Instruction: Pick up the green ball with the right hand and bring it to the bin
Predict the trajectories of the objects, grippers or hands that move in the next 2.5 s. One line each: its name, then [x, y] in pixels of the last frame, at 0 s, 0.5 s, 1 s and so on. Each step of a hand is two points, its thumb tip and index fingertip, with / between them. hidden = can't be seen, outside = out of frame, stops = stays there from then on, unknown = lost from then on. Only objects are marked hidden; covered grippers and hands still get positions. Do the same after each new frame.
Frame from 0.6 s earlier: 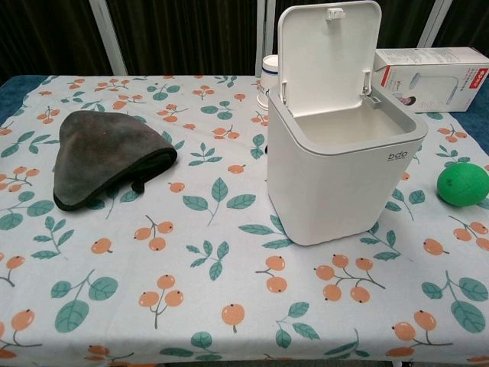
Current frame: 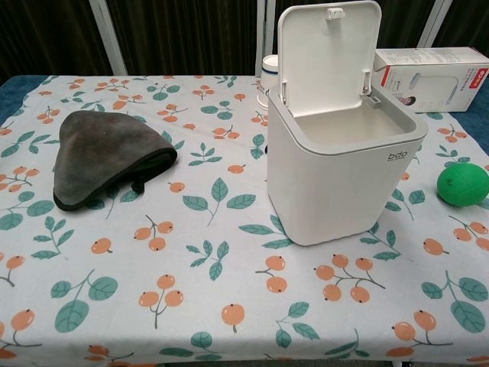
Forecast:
green ball: [463, 184] [463, 184] [464, 184] [471, 172] [487, 98] [440, 77]
right robot hand: outside [487, 199]/[483, 126] [479, 206]/[447, 141] [471, 206]/[445, 167] outside [413, 125]/[380, 62]

